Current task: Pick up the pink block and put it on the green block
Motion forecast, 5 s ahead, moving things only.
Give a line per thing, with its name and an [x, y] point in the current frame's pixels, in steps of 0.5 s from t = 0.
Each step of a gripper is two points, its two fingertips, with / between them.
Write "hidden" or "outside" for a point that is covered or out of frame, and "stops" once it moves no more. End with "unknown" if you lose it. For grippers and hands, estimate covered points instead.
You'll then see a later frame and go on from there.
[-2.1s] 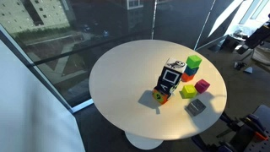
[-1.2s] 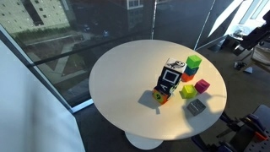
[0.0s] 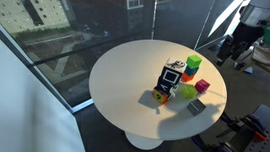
pink block: [202, 86] [202, 86] [202, 86] [202, 86] [202, 86] [202, 86] [202, 86] [202, 86] [203, 85] [204, 83] [205, 81]
gripper: [233, 60]/[219, 65] [228, 67]/[214, 72] [223, 70]/[209, 75] [223, 70]/[209, 76] [221, 75]/[208, 80] [216, 77]/[203, 81] [212, 78]/[199, 83] [209, 80]/[197, 85] [207, 82]/[196, 86] [205, 84]/[198, 87] [208, 79]/[201, 82]

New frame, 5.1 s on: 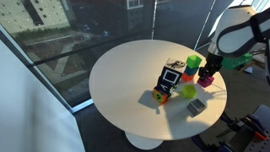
pink block: [205, 81] [210, 75] [212, 69] [212, 62] [211, 60] [210, 58] [209, 57] [209, 57] [207, 56] [204, 53] [201, 50]
gripper: [209, 78]/[202, 81] [213, 73]/[206, 76] [215, 66]/[208, 69] [215, 59]/[207, 62] [214, 55]/[206, 57] [213, 54]/[205, 57] [213, 54]/[205, 57] [213, 55]/[205, 57] [212, 52]/[204, 54] [210, 48]/[202, 50] [206, 47]/[197, 49]

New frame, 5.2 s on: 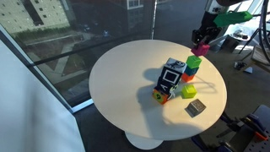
pink block: [200, 49] [199, 51] [199, 53] stops
gripper: [204, 47]/[196, 49] [203, 49]/[194, 51] [203, 51]/[195, 52] [204, 51]/[196, 53] [204, 52]/[196, 54] [204, 52]/[195, 54] [205, 51]/[194, 53] [207, 49]/[193, 52] [209, 44]/[194, 48] [217, 40]/[202, 44] [227, 35]/[212, 39]

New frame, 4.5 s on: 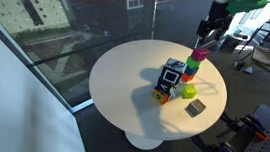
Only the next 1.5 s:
gripper: [216, 40]/[201, 44] [226, 35]/[211, 39] [236, 27]/[221, 31] [240, 19]/[225, 22]

